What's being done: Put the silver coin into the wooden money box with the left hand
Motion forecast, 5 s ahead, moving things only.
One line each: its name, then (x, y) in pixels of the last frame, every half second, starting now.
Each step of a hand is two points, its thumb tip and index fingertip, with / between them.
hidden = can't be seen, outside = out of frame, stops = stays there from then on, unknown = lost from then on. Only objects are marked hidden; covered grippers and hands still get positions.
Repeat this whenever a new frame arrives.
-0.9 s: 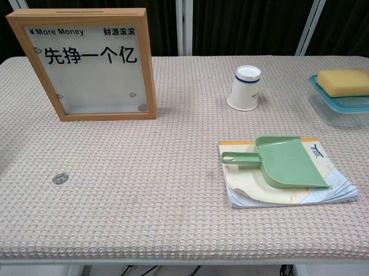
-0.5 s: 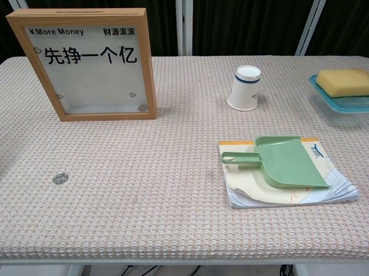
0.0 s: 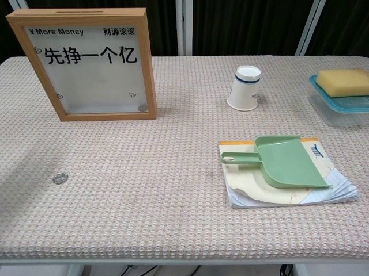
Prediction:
silver coin: (60, 178) (60, 178) (60, 178) (60, 178) (60, 178) (61, 176) (61, 175) (62, 172) (54, 165) hidden hidden
left robot hand: outside (20, 190)/(40, 153) (42, 191)/(57, 168) (53, 191)/(65, 176) (53, 189)/(65, 174) (56, 185)/(67, 174) (61, 178)/(65, 172) (63, 173)/(64, 169) (56, 166)/(56, 164) outside outside

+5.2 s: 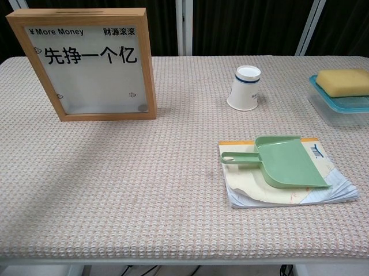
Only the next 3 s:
silver coin: hidden hidden (64, 10) (66, 12) hidden (94, 101) (98, 108)

